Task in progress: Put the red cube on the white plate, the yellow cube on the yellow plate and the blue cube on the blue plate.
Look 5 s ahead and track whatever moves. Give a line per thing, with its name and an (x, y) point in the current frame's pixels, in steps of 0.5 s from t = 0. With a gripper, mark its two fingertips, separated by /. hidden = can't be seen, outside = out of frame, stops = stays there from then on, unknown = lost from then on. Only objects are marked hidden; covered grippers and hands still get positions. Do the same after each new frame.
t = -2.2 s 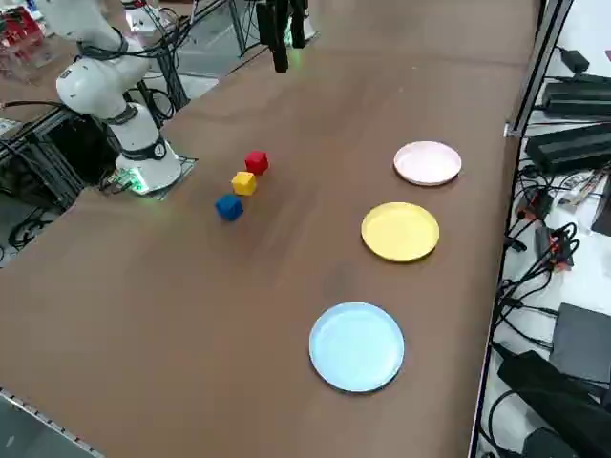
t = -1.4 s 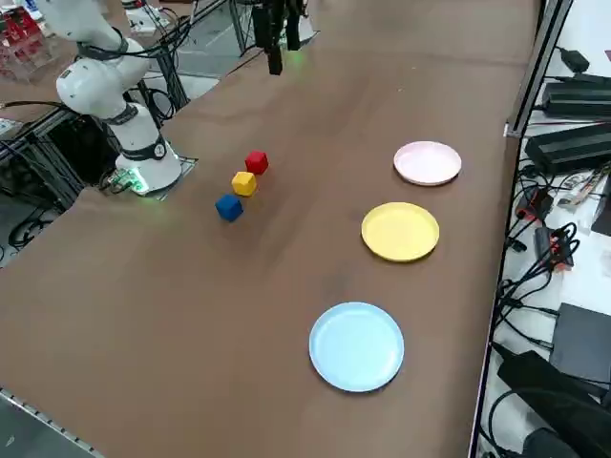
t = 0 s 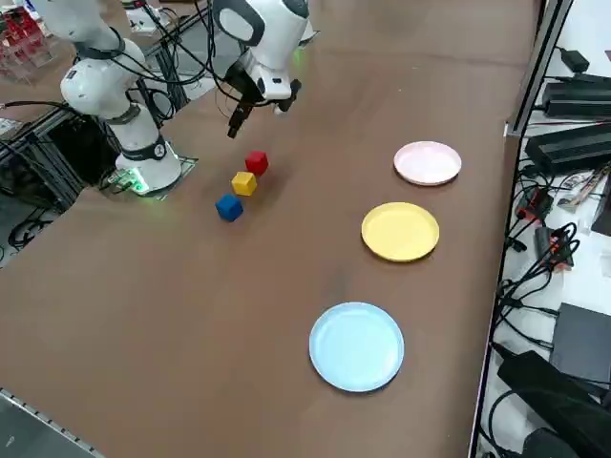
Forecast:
red cube: (257, 163) (257, 163) (257, 163) (260, 161) (262, 159) (292, 155) (350, 150) (396, 148) (408, 153) (419, 158) (419, 159)
gripper: (231, 135)/(244, 117) (242, 145)/(254, 129) (244, 160)/(256, 144) (247, 168)/(260, 153) (250, 171)/(259, 159) (279, 146)/(289, 134) (347, 136)/(356, 123) (398, 160)/(403, 145) (414, 165)/(418, 150) (416, 168)/(420, 152) (415, 158)/(421, 138)

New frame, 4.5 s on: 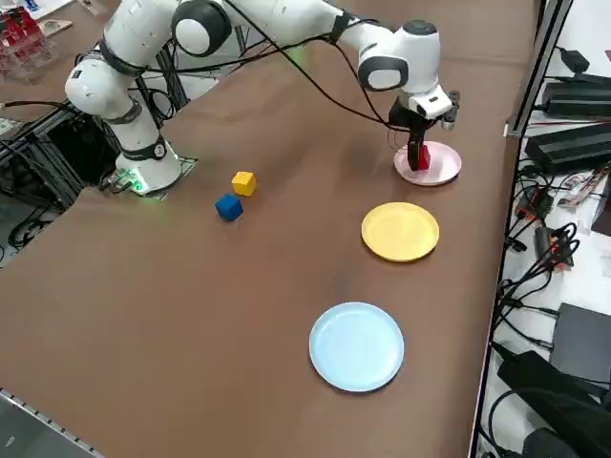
yellow cube: (244, 183) (244, 183) (244, 183) (244, 183) (244, 183) (244, 183) (244, 184) (244, 185) (265, 169) (293, 163) (346, 189)
gripper: (416, 168)/(420, 152) (415, 158)/(421, 138) (353, 116)/(364, 97) (291, 131)/(306, 111) (242, 154)/(257, 134) (237, 182)/(251, 163) (237, 189)/(250, 169) (239, 198)/(251, 180) (245, 193)/(254, 178) (293, 163)/(303, 146) (360, 180)/(369, 162)

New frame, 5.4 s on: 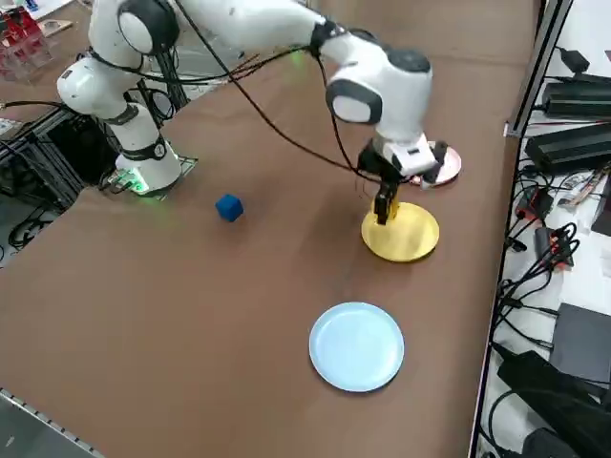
yellow cube: (386, 208) (394, 219) (398, 225) stops
gripper: (382, 222)/(391, 203) (395, 238)/(402, 220) (400, 235)/(409, 210) (386, 189)/(397, 163) (304, 148)/(320, 122) (254, 165)/(269, 141) (215, 197)/(233, 175) (212, 211)/(232, 189) (214, 215)/(234, 194) (216, 219)/(236, 198) (219, 216)/(239, 196)

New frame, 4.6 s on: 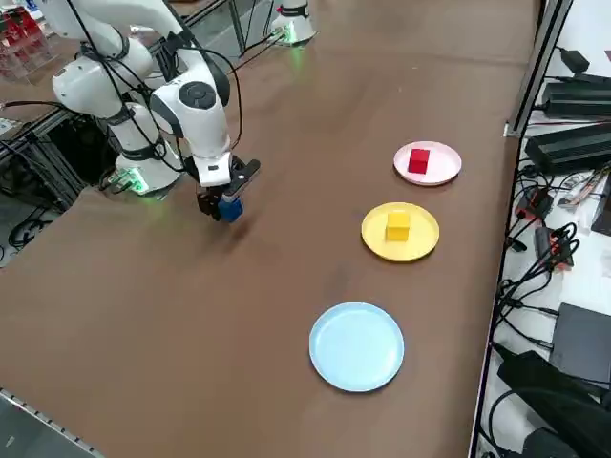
blue cube: (229, 207) (229, 207) (229, 207) (231, 207) (234, 207) (274, 241) (313, 275) (336, 308) (341, 333) (342, 338) (342, 341)
gripper: (216, 219)/(236, 198) (220, 215)/(239, 195) (220, 215)/(239, 196) (220, 217)/(238, 199) (226, 216)/(241, 201) (253, 201)/(270, 183) (299, 260)/(316, 237) (334, 340)/(345, 313) (332, 350)/(343, 324) (341, 354)/(356, 317) (351, 287)/(366, 248)

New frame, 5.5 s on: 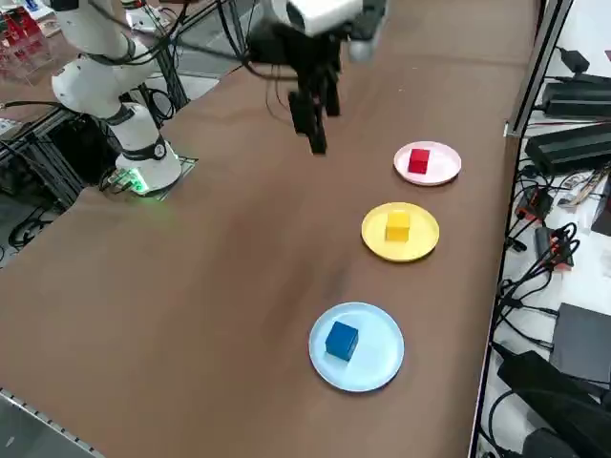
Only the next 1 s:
gripper: (317, 149)/(331, 112) (307, 107)/(321, 78) (301, 84)/(318, 60)

